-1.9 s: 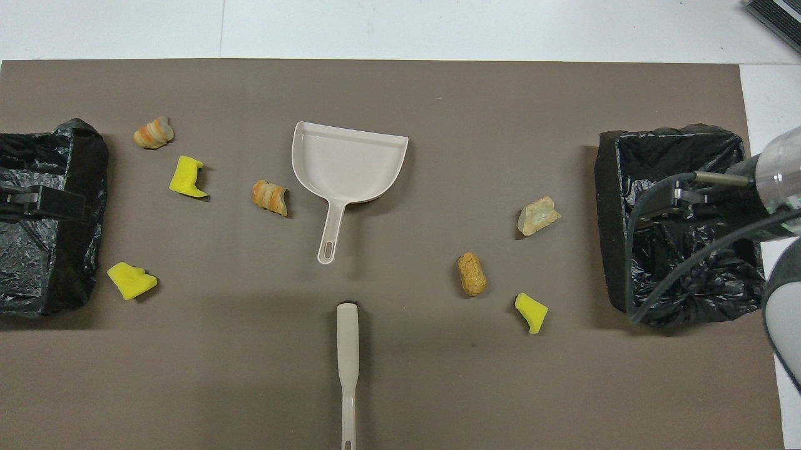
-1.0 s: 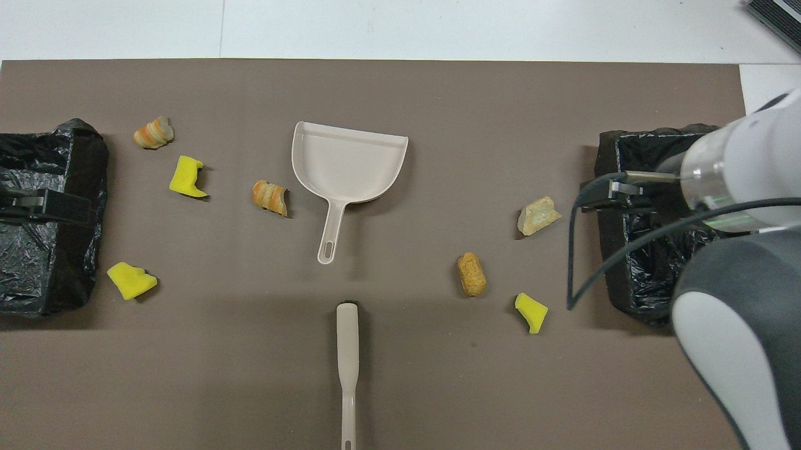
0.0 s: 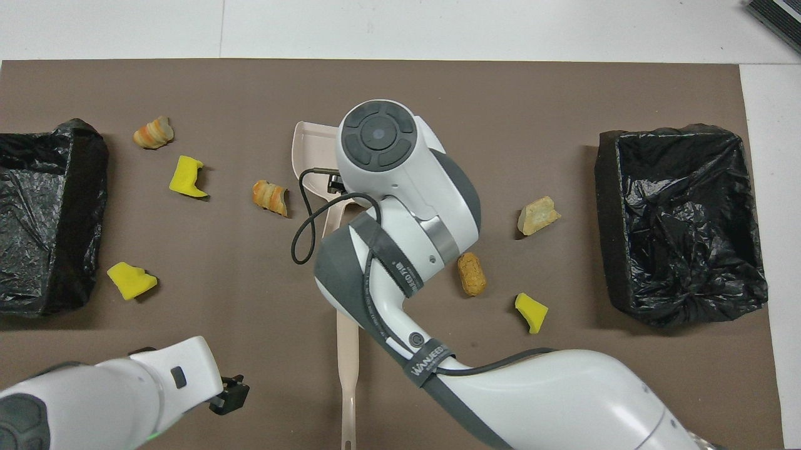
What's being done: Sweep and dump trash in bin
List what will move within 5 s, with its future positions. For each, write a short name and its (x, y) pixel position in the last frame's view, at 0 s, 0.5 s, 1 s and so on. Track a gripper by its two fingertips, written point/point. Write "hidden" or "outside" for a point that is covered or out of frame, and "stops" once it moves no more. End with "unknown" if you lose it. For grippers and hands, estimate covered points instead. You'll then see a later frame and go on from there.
beige dustpan: (348, 172) (348, 172) (348, 172) (348, 172) (344, 162) (351, 138) (372, 136) (384, 159) (379, 175) (374, 183) (368, 185)
beige hand brush: (348, 371) (348, 371) (348, 371) (348, 371) (354, 372) (332, 359) (254, 311) (151, 279) (103, 289) (139, 264) (175, 214)
L-shaped yellow-green sponge piece: (188, 177) (188, 177) (188, 177) (188, 177) (188, 177) (188, 177) (188, 177) (188, 177) (188, 177) (188, 176) (203, 168)
yellow-green sponge chunk: (131, 280) (131, 280) (131, 280) (131, 280) (131, 280) (131, 280) (131, 280) (131, 280) (136, 277) (158, 254) (197, 204)
robot's left gripper: (236, 380)/(182, 359) (312, 420)/(260, 401) (362, 413)/(315, 400) (372, 417)/(327, 405) (358, 413)/(341, 409) (344, 405)/(330, 403) (272, 345)/(256, 348) (161, 301)/(145, 306) (114, 324)/(98, 329) (152, 292)/(137, 296) (177, 236)/(163, 237)
robot's right gripper: (398, 202)/(349, 194) (362, 227)/(314, 225) (356, 230)/(313, 228) (343, 236)/(317, 236) (339, 234)/(323, 234) (366, 203)/(348, 205) (432, 194)/(417, 205) (467, 181)/(459, 197) (456, 182)/(452, 198) (452, 179)/(451, 196) (437, 180)/(436, 195)

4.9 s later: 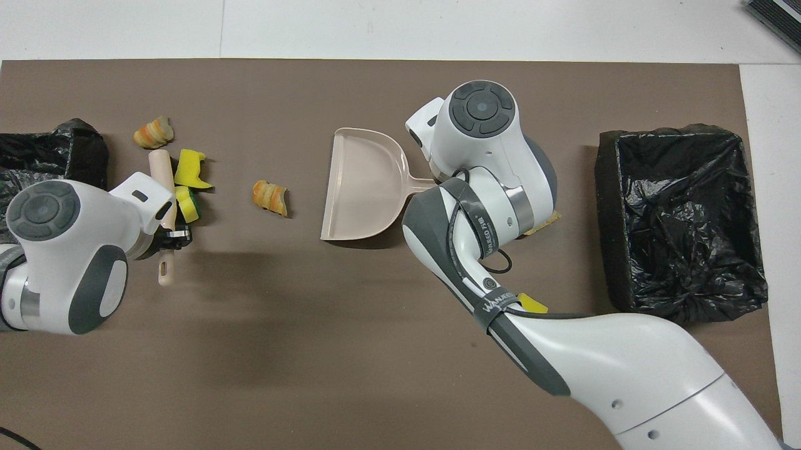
beige dustpan: (372, 184) (353, 191) (338, 195) (338, 189) (335, 182) (339, 194) (340, 198) (340, 197) (340, 190) (348, 179) (411, 154)
beige hand brush: (164, 215) (224, 212) (272, 210) (262, 204) (150, 183) (126, 175) (168, 180) (241, 212) (253, 224) (234, 223) (253, 245)
striped croissant piece: (154, 132) (154, 132) (154, 132) (154, 132) (154, 132) (154, 132) (206, 144) (286, 175) (316, 185) (323, 177) (383, 152)
striped croissant piece: (270, 196) (287, 198) (306, 199) (326, 193) (324, 188) (327, 201) (328, 205) (334, 206) (340, 203) (351, 194) (413, 170)
L-shaped yellow-green sponge piece: (190, 169) (257, 167) (310, 165) (324, 158) (323, 154) (326, 165) (327, 169) (333, 170) (339, 166) (347, 156) (407, 128)
yellow-green sponge chunk: (185, 204) (247, 205) (305, 210) (341, 217) (339, 212) (342, 222) (343, 225) (341, 228) (341, 227) (349, 218) (412, 198)
robot's left gripper: (175, 241)/(161, 244) (203, 232)/(190, 230) (286, 246)/(273, 243) (269, 238)/(255, 237) (149, 222)/(133, 221) (107, 205)/(92, 203) (150, 211)/(137, 207) (235, 243)/(224, 236) (255, 263)/(243, 259) (234, 254)/(220, 253) (258, 279)/(244, 280)
robot's right gripper: (443, 180)/(442, 195) (422, 183)/(421, 199) (410, 190)/(409, 206) (410, 184)/(409, 199) (409, 181)/(407, 196) (411, 192)/(410, 207) (410, 191)/(410, 206) (410, 190)/(409, 205) (410, 187)/(409, 202) (414, 176)/(414, 192) (492, 144)/(491, 161)

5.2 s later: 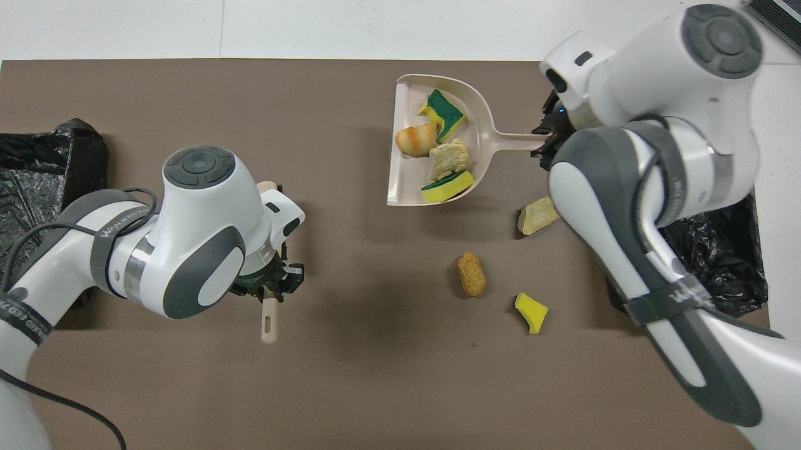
beige dustpan: (447, 141) (618, 157) (700, 204) (722, 229) (721, 233) (736, 237) (741, 229) (637, 201) (488, 171) (397, 163) (350, 172)
beige hand brush: (268, 259) (320, 328) (333, 372) (330, 365) (334, 363) (349, 371) stops
striped croissant piece: (417, 139) (575, 157) (659, 200) (680, 225) (676, 229) (664, 233) (665, 234) hidden hidden (665, 234) (665, 234)
striped croissant piece: (448, 159) (610, 180) (693, 224) (709, 248) (690, 253) (644, 254) (641, 254) hidden hidden (641, 254) (641, 254)
L-shaped yellow-green sponge piece: (442, 114) (600, 126) (686, 173) (707, 199) (702, 203) (680, 209) (675, 211) hidden hidden (666, 217) (666, 217)
yellow-green sponge chunk: (447, 188) (613, 209) (693, 252) (706, 276) (697, 277) (674, 273) (666, 269) stops
robot's left gripper: (280, 296)/(265, 297) (328, 357)/(314, 358) (347, 401)/(333, 404) (348, 384)/(336, 391) (356, 391)/(343, 396) (362, 403)/(346, 405) (336, 353)/(288, 364) (251, 267)/(200, 283) (174, 213)/(116, 227) (171, 205)/(115, 218) (145, 196)/(85, 204)
robot's right gripper: (543, 134)/(542, 152) (713, 147)/(713, 167) outside outside outside outside outside (741, 234)/(729, 254) (534, 225)/(516, 237) (403, 228)/(386, 230) (349, 235)/(333, 234)

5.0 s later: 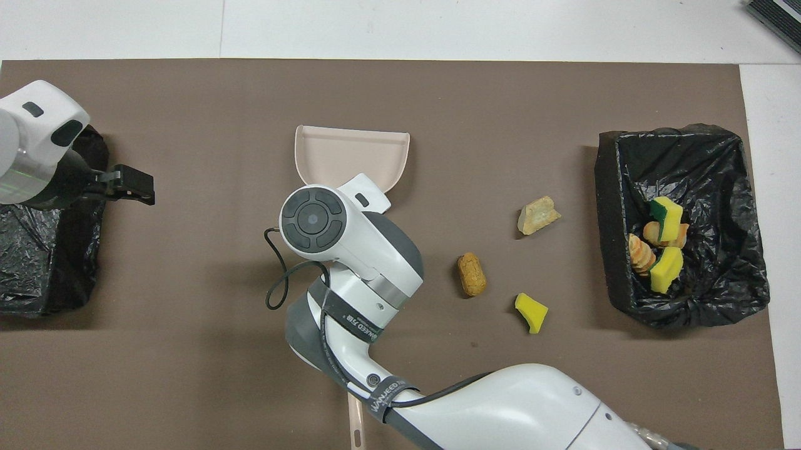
robot's left gripper: (147, 197)/(87, 205) (112, 185)/(46, 195) (96, 198)/(24, 208) (67, 207)/outside (85, 221)/(14, 227) (90, 233)/(19, 232) (90, 233)/(19, 232) (102, 232)/(32, 231) (271, 226)/(217, 216) (352, 223)/(306, 215) (358, 236)/(321, 231)
robot's right gripper: (350, 235)/(334, 234) (348, 234)/(330, 233) (398, 202)/(352, 194) (552, 190)/(491, 172) (663, 205)/(592, 192) (682, 208)/(612, 194) (686, 208)/(617, 194) (651, 229)/(584, 218) (529, 289)/(470, 278) (425, 372)/(372, 366) (384, 410)/(337, 409)

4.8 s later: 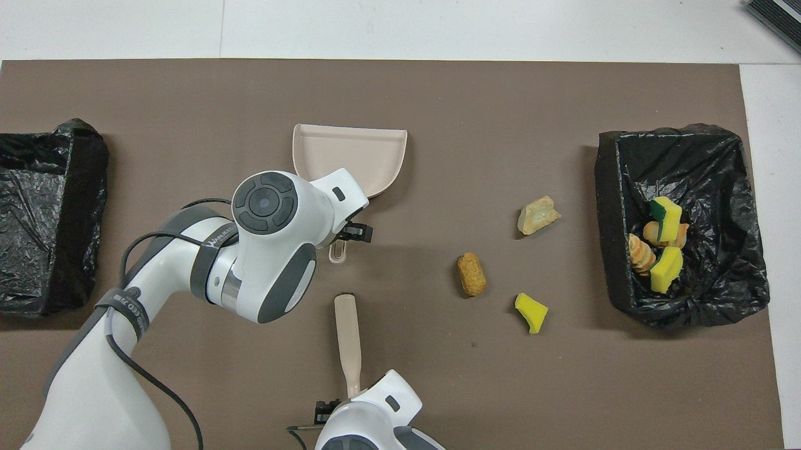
beige dustpan: (348, 171) (357, 170) (330, 144) (288, 139) (292, 186) (341, 243) (355, 263) (356, 268) (350, 261) (340, 239) (334, 228)
beige hand brush: (350, 368) (350, 368) (355, 369) (408, 327) (523, 322) (573, 336) (513, 331) (429, 320) (393, 311) (448, 253) (540, 208)
small yellow-green sponge piece: (532, 311) (532, 311) (532, 311) (532, 311) (532, 311) (532, 311) (482, 303) (375, 273) (329, 259) (319, 242) (311, 232)
brown nugget: (471, 274) (471, 274) (471, 274) (471, 274) (471, 274) (471, 274) (461, 270) (407, 262) (364, 252) (346, 231) (338, 219)
robot's left gripper: (356, 232)/(312, 224) (351, 237)/(336, 235) (310, 212)/(295, 207) (241, 199)/(228, 189) (209, 218)/(203, 203) (265, 264)/(264, 248) (268, 278)/(268, 262) (272, 282)/(271, 265) (272, 280)/(272, 264) (252, 256)/(250, 240) (246, 253)/(243, 236)
robot's right gripper: (390, 405)/(341, 403) (377, 413)/(340, 413) (362, 418)/(349, 418) (403, 384)/(388, 382) (508, 374)/(494, 369) (584, 382)/(569, 377) (526, 384)/(512, 383) (433, 356)/(419, 356) (392, 359)/(378, 359) (443, 305)/(429, 305) (562, 242)/(547, 243)

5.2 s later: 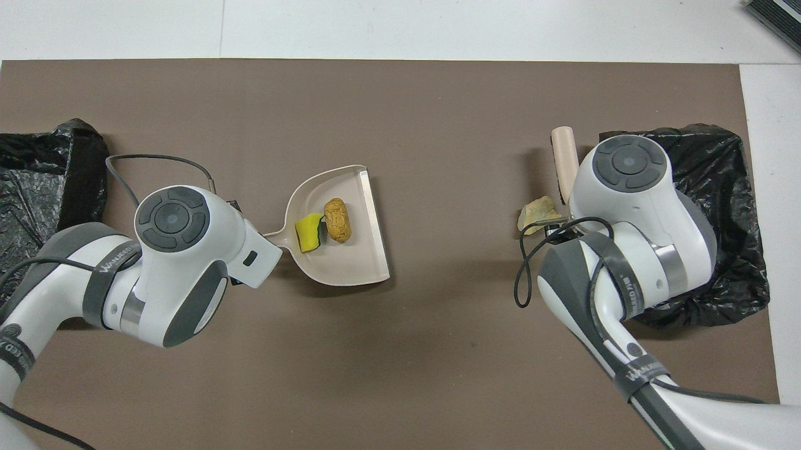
beige dustpan: (333, 228) (341, 243) (347, 255) (349, 255) (345, 243) (316, 221) (255, 197) (167, 187) (73, 206) (12, 237) (0, 231)
beige hand brush: (574, 200) (543, 226) (476, 256) (418, 288) (392, 301) (380, 310) (359, 344) (345, 367) (347, 363) stops
small yellow-green sponge piece: (309, 231) (318, 248) (326, 261) (328, 262) (322, 249) (292, 227) (231, 204) (145, 193) (81, 193) hidden hidden
brown nugget: (337, 219) (344, 236) (352, 247) (353, 250) (344, 240) (314, 218) (254, 193) (168, 182) (72, 200) (14, 231) hidden
pale bread chunk: (538, 216) (512, 222) (450, 237) (393, 249) (367, 241) (339, 219) (280, 195) (196, 186) (100, 207) (40, 241) hidden
robot's left gripper: (246, 253)/(243, 237) (261, 271)/(258, 255) (266, 292)/(262, 276) (273, 289)/(269, 273) (267, 275)/(263, 259) (239, 251)/(235, 235) (168, 226)/(165, 209) (70, 213)/(69, 195) outside outside outside
robot's right gripper: (587, 241)/(573, 243) (563, 266)/(549, 267) (473, 298)/(459, 297) (420, 336)/(407, 335) (398, 348)/(384, 347) (391, 351)/(376, 351) (360, 397)/(346, 397) (349, 417)/(335, 417) (352, 410)/(338, 410) (359, 382)/(333, 381) (408, 324)/(357, 314)

